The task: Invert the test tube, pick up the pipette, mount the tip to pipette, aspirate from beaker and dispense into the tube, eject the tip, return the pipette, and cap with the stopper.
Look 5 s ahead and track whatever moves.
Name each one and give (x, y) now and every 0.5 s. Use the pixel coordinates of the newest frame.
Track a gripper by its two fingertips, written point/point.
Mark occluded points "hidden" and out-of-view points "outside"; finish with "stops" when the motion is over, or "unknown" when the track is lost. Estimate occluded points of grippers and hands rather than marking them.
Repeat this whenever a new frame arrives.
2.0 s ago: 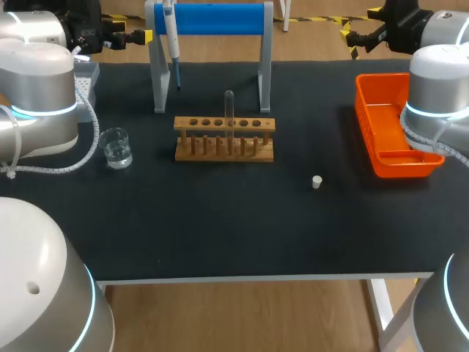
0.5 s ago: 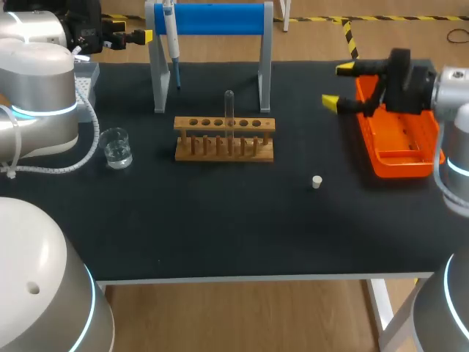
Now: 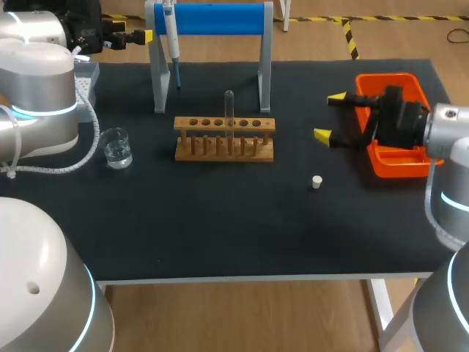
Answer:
robot's left gripper: (127, 25)/(150, 33) (127, 25)/(150, 33) (135, 40)/(159, 49) (152, 83)/(176, 101) (166, 113)/(189, 133) stops
robot's right gripper: (313, 130)/(324, 102) (305, 142)/(316, 113) (305, 142)/(316, 113) (305, 141)/(316, 113) (305, 142)/(316, 113) (305, 142)/(316, 113) (295, 133)/(304, 104) (271, 125)/(273, 98) (252, 122)/(249, 96) (240, 118)/(236, 93) (230, 115)/(227, 94)

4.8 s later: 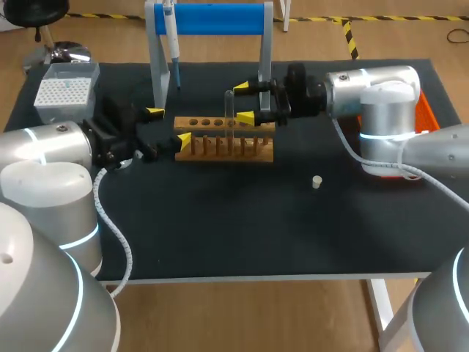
clear glass test tube: (229, 122) (229, 122) (229, 121) (229, 120) (229, 116) (229, 112) (229, 106) (231, 100) (239, 98) (242, 98) (252, 100)
robot's right gripper: (234, 116)/(231, 93) (224, 114)/(222, 97) (220, 112)/(218, 99) (218, 107)/(218, 102) (218, 103)/(217, 98) (219, 99)/(218, 94) (218, 91)/(218, 85) (219, 83)/(219, 78) (228, 79)/(227, 73) (228, 79)/(228, 74) (240, 78)/(240, 75)

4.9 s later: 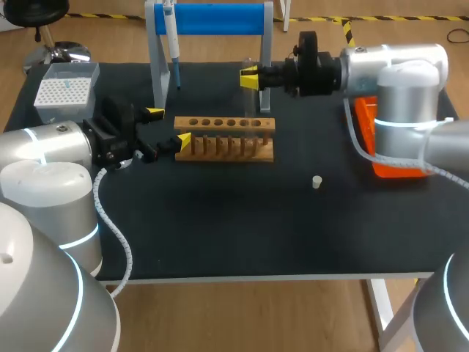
clear glass test tube: (250, 99) (258, 104) (263, 107) stops
robot's left gripper: (165, 114)/(188, 134) (165, 114)/(188, 134) (165, 114)/(188, 134) (165, 114)/(188, 134) (165, 114)/(188, 134) (165, 114)/(188, 134) (165, 114)/(188, 134) (178, 90)/(200, 124) (177, 92)/(196, 132) (199, 94)/(209, 135) (225, 98)/(224, 133)
robot's right gripper: (237, 80)/(237, 76) (252, 71)/(252, 71) (250, 78)/(250, 82) (249, 81)/(249, 87) (247, 85)/(247, 92) stops

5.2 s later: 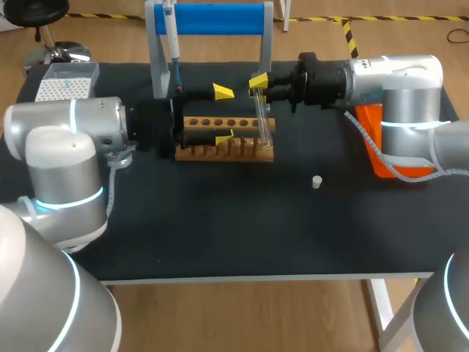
robot's left gripper: (233, 98)/(232, 132) (254, 98)/(252, 130) (266, 101)/(263, 132) (270, 103)/(266, 132) (274, 107)/(270, 136) (274, 117)/(272, 128) stops
robot's right gripper: (247, 85)/(246, 92) (247, 85)/(246, 92) (247, 85)/(246, 92) (247, 85)/(246, 92) (247, 85)/(246, 92) (247, 84)/(246, 91) (247, 82)/(246, 94) (247, 73)/(246, 102) (249, 75)/(248, 103) (285, 90)/(284, 107) (285, 114)/(292, 113)

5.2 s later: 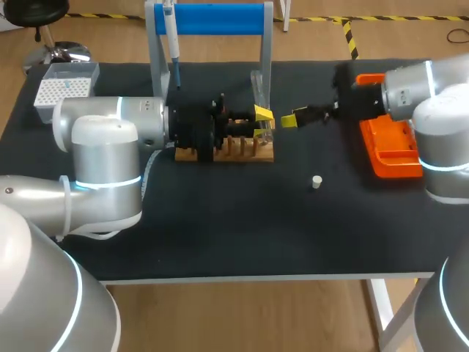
clear glass test tube: (262, 107) (262, 107) (262, 107) (261, 108) (259, 109) (254, 106) (243, 99) (233, 92) (230, 90) (230, 83) (235, 85)
robot's left gripper: (273, 119)/(272, 126) (273, 119)/(272, 126) (273, 119)/(272, 126) (273, 119)/(272, 126) (273, 119)/(272, 126) (252, 108)/(253, 116) (233, 87)/(235, 96) (238, 74)/(240, 82) (236, 72)/(238, 79) (238, 59)/(240, 65) (242, 61)/(244, 67)
robot's right gripper: (280, 122)/(290, 116) (275, 136)/(289, 123) (269, 143)/(282, 125) (264, 145)/(278, 126) stops

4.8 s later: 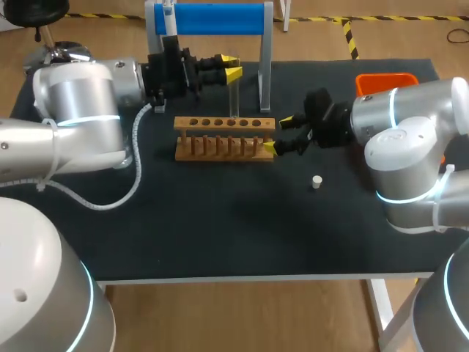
robot's left gripper: (240, 62)/(242, 68) (242, 61)/(244, 67) (242, 62)/(244, 67) (242, 62)/(244, 67) (242, 62)/(244, 67) (242, 62)/(244, 67) (243, 63)/(245, 69) (245, 67)/(247, 72) (245, 70)/(247, 75) stops
robot's right gripper: (263, 147)/(277, 127) (263, 147)/(277, 127) (263, 147)/(277, 127) (264, 148)/(278, 125) (259, 158)/(274, 133) stops

